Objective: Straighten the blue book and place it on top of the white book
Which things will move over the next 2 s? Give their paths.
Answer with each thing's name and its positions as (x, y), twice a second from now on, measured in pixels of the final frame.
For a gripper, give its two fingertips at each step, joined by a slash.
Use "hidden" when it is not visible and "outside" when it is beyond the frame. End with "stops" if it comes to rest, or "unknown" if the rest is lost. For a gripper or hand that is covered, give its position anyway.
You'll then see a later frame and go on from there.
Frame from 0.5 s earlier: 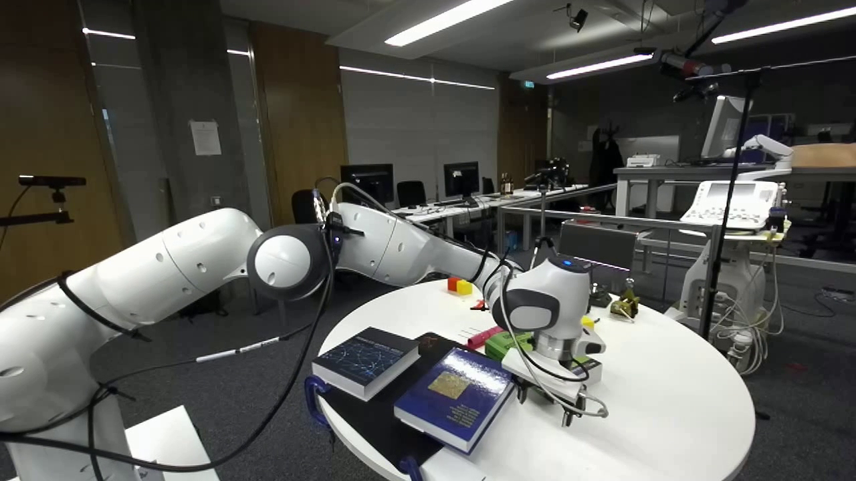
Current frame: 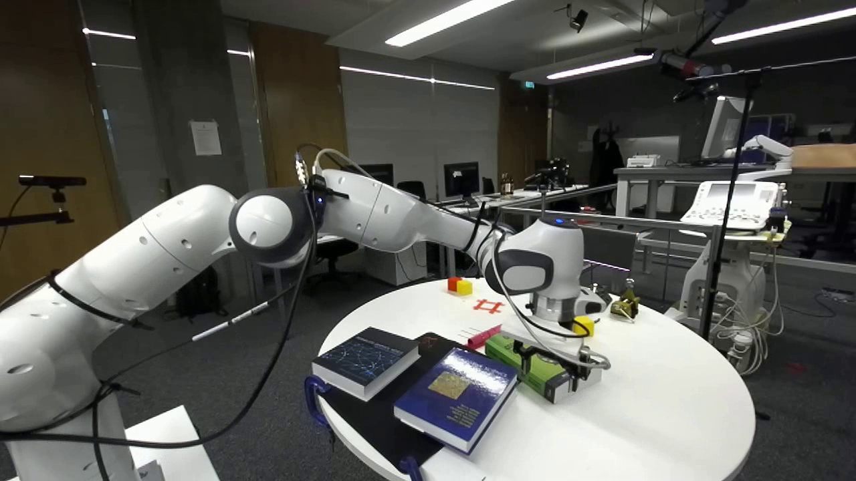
gripper: (572, 393)/(530, 376) (557, 357)/(513, 344) (528, 337)/(486, 318) (522, 331)/(481, 309) (521, 332)/(480, 310)

